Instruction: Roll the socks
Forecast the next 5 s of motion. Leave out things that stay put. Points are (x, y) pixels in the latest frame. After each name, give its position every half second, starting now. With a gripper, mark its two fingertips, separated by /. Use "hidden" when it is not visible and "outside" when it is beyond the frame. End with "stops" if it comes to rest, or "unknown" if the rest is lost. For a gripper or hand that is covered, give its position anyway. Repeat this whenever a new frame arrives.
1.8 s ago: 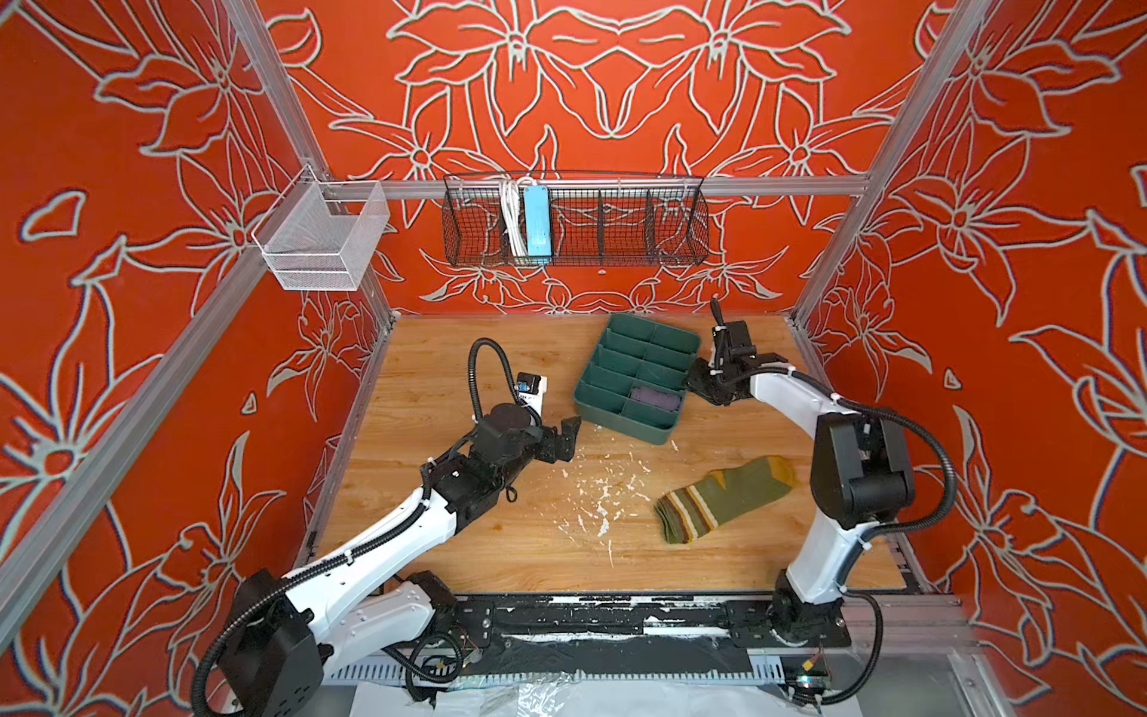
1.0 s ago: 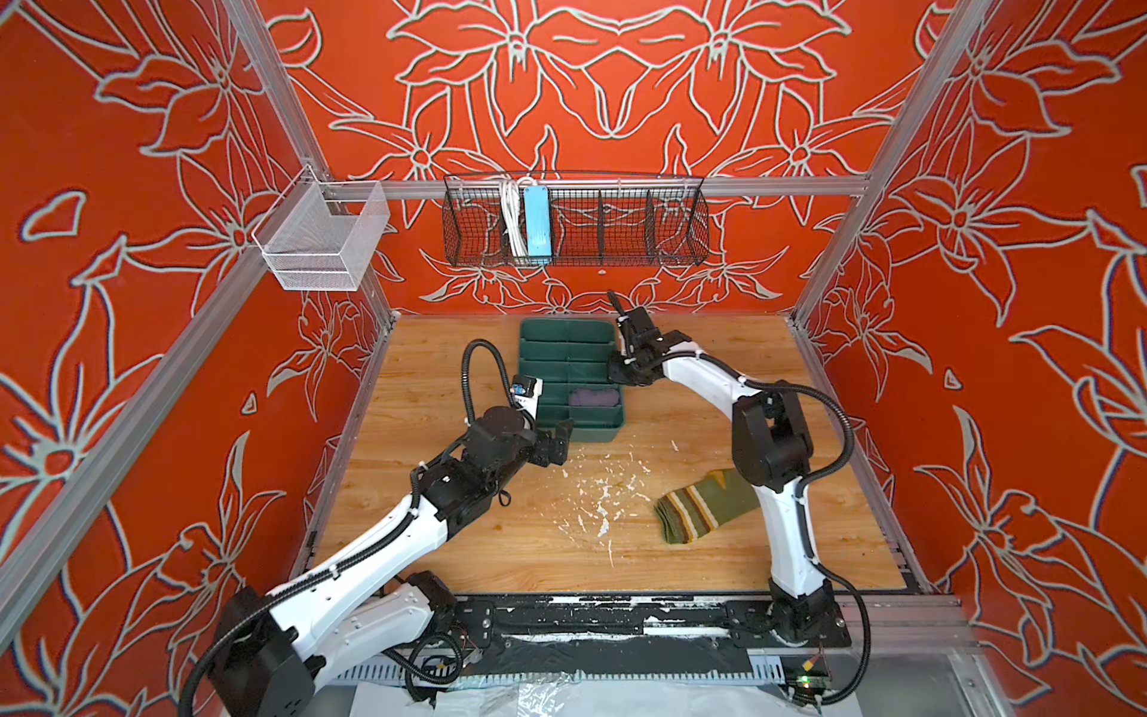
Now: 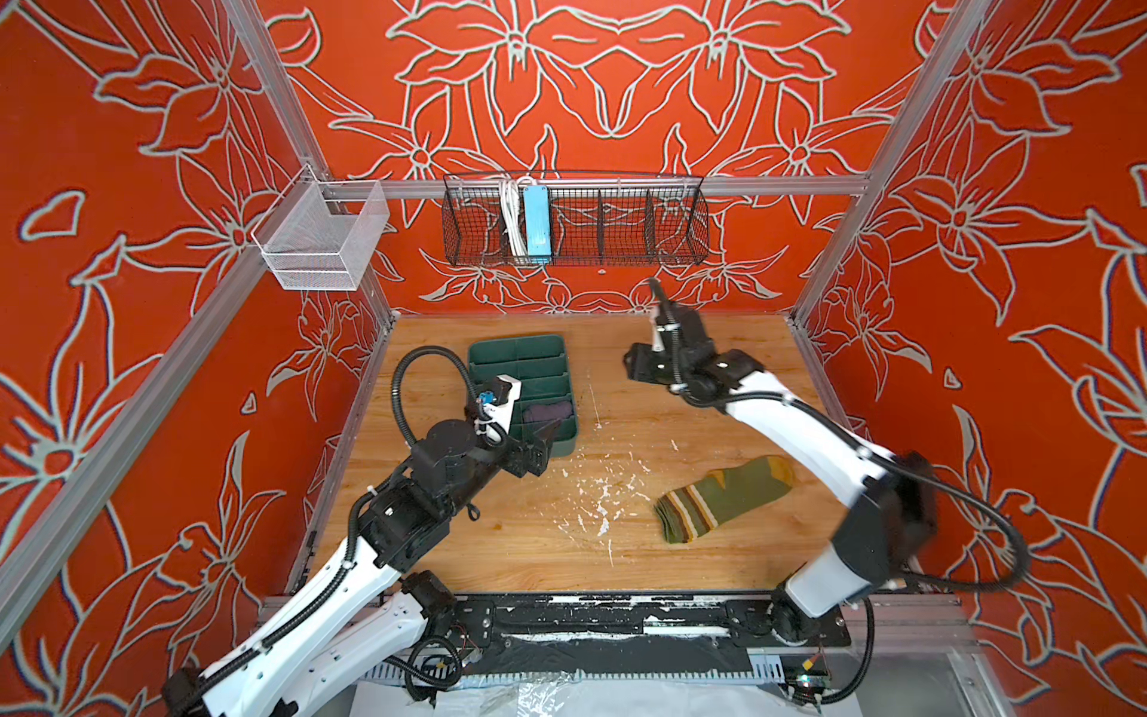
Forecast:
olive striped sock: (724, 497) (724, 497) (714, 490) (663, 457) (656, 448) (652, 441) (648, 445) stops
left gripper: (543, 473)/(554, 430) (605, 520)/(636, 486) (612, 518)/(644, 482) (596, 518)/(628, 479) (604, 523)/(636, 487) (613, 529)/(645, 497) (600, 531)/(632, 493) (598, 532)/(626, 501) (613, 531)/(628, 509) (646, 532)/(642, 514) (649, 529)/(645, 513)
right gripper: (627, 376)/(631, 351) (721, 452)/(737, 429) (695, 448)/(709, 429) (615, 411)/(627, 393) (634, 440)/(647, 423) (660, 473)/(674, 457) (647, 500)/(658, 481) (648, 486)/(656, 467) (711, 431)/(703, 413) (729, 439)/(716, 421) (726, 437)/(713, 421)

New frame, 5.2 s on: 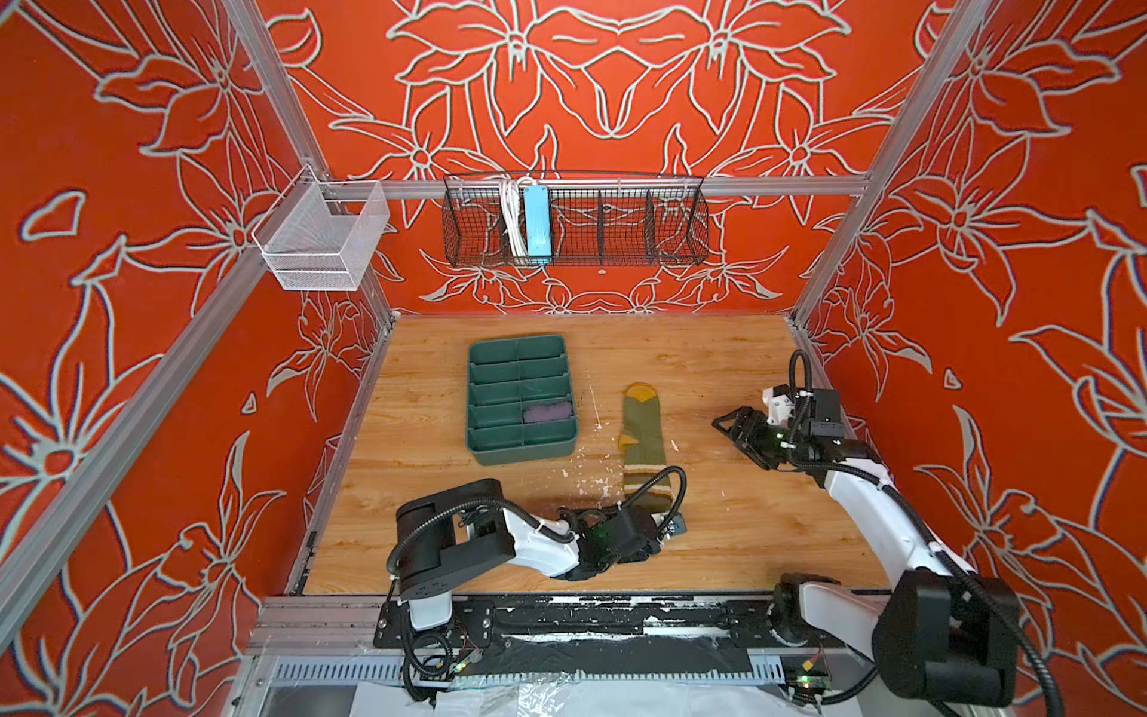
left gripper: (649, 529)/(645, 513) (631, 522)/(639, 509) (619, 517)/(636, 507) (619, 516)/(635, 507) (617, 516)/(633, 506) (617, 516)/(633, 505) (601, 509)/(622, 491) (562, 499)/(593, 466) (586, 522)/(603, 491) (629, 538)/(629, 516) (646, 527)/(641, 509)
right gripper: (726, 437)/(713, 421) (723, 450)/(708, 428) (723, 495)/(700, 472) (704, 542)/(684, 517) (672, 535)/(660, 514) (648, 525)/(641, 508) (647, 527)/(639, 511) (647, 521)/(637, 507) (654, 514)/(642, 502) (661, 511)/(648, 499) (665, 509)/(652, 496)

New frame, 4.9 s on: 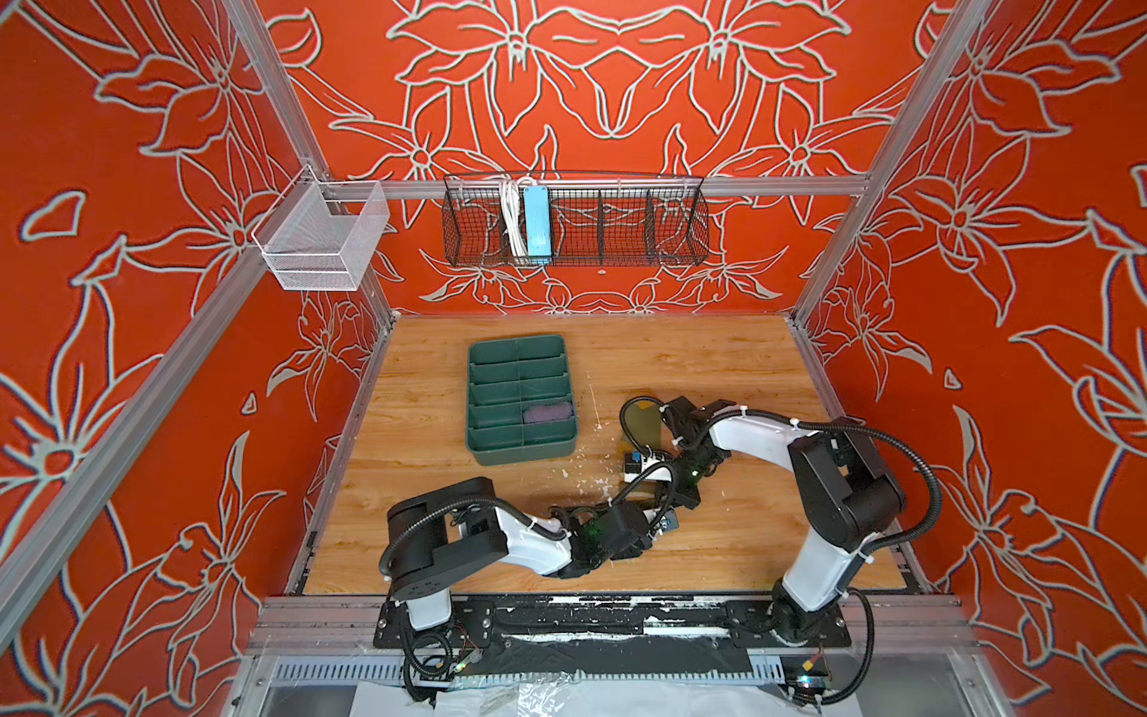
left gripper: (645, 527)/(640, 509) (649, 527)/(645, 509) (627, 534)/(647, 522) (631, 514)/(645, 507) (629, 514)/(643, 505) (627, 511)/(642, 502) (606, 490)/(626, 472) (570, 479)/(596, 451) (565, 512)/(585, 482) (612, 550)/(616, 528) (628, 540)/(629, 521)
right gripper: (663, 509)/(651, 497) (676, 505)/(661, 493) (726, 482)/(711, 457) (728, 514)/(715, 480) (679, 541)/(667, 516) (655, 527)/(646, 509) (650, 526)/(640, 510) (644, 523)/(633, 509) stops

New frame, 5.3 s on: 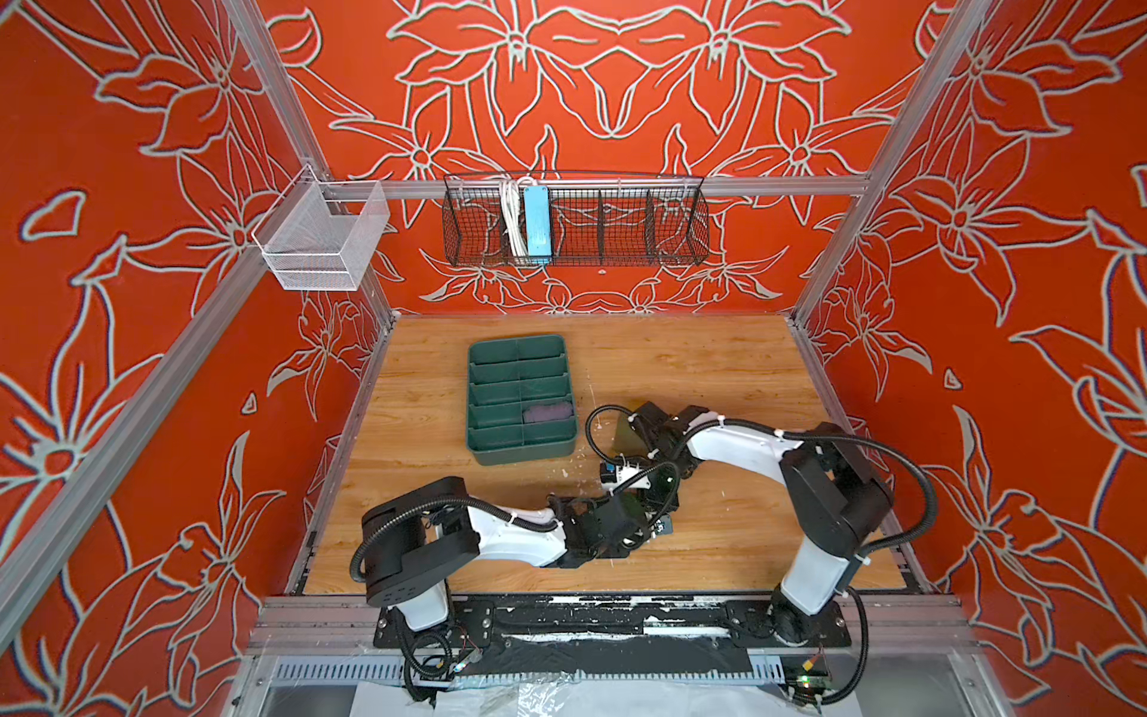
olive striped sock: (629, 466) (631, 464) (642, 462) (647, 468) (649, 469) (649, 470) (649, 473) (651, 482) stops
left gripper: (638, 534)/(636, 516) (629, 543)/(642, 527) (640, 522)/(656, 511) (646, 527)/(662, 518) (647, 525)/(663, 516) (647, 525)/(662, 516) (643, 527)/(658, 518) (593, 503)/(615, 484) (562, 496)/(586, 467) (626, 554)/(624, 531) (631, 550)/(629, 527)
right gripper: (649, 513)/(636, 500) (735, 470)/(717, 432) (762, 497)/(742, 445) (733, 516)/(704, 481) (691, 539)/(677, 513) (673, 546)/(663, 524) (667, 547)/(658, 527) stops

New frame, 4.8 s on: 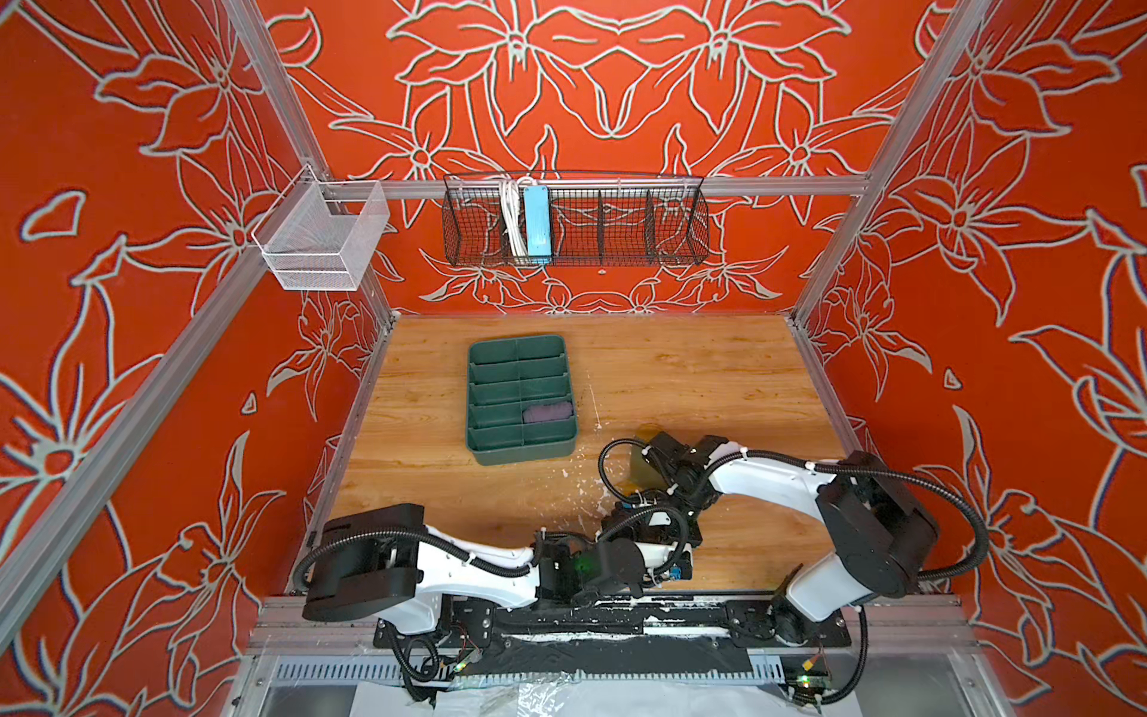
left gripper: (651, 552)/(645, 532) (602, 547)/(606, 518) (639, 560)/(635, 539) (655, 555)/(650, 538) (656, 549)/(652, 532) (642, 550)/(650, 535) (641, 540)/(657, 530) (643, 529)/(659, 522) (639, 525)/(655, 518) (638, 522)/(654, 513) (636, 511)/(652, 502)
right gripper: (668, 545)/(656, 532) (660, 538)/(647, 525) (660, 535)/(647, 523) (661, 532)/(648, 519) (667, 527)/(653, 515) (708, 484)/(694, 459) (736, 490)/(711, 453) (702, 529)/(683, 500) (674, 537)/(665, 516) (667, 534)/(660, 513) (665, 531)/(658, 509)

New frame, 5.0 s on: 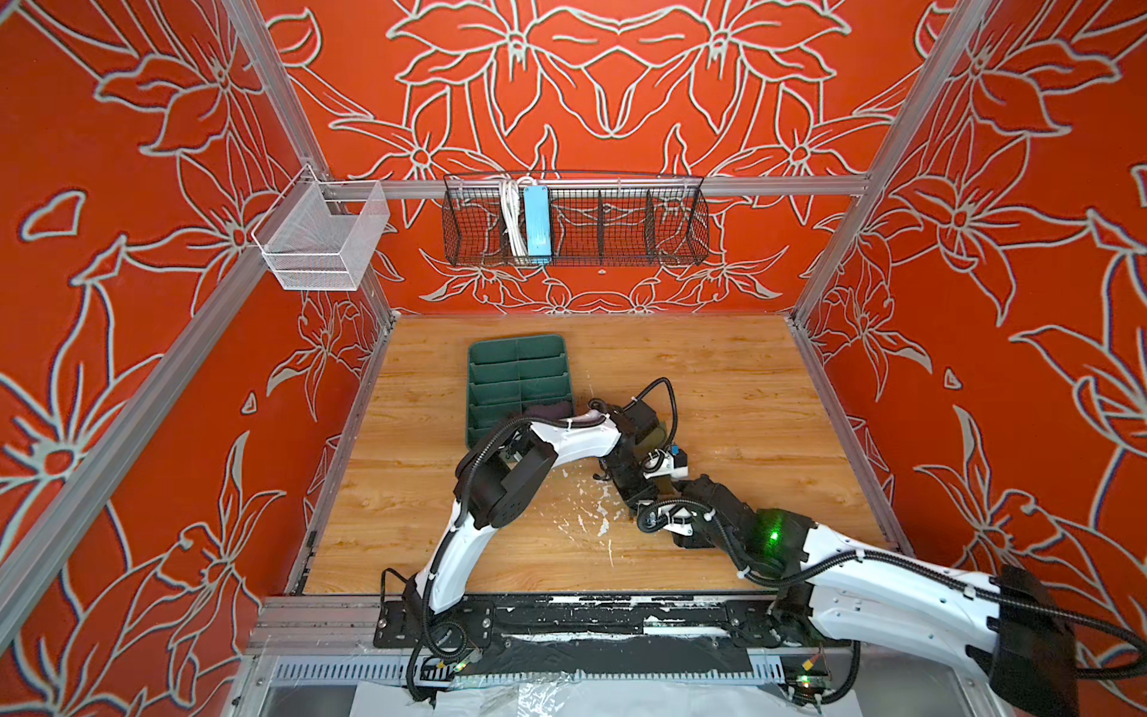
left gripper: (636, 511)/(652, 502) (635, 510)/(651, 501) (633, 508)/(649, 499) (633, 507)/(649, 498) (637, 511)/(652, 503) (640, 513)/(655, 505) (636, 509)/(652, 500) (625, 503)/(643, 492) (596, 490)/(619, 472) (570, 486)/(593, 459) (612, 527)/(618, 501)

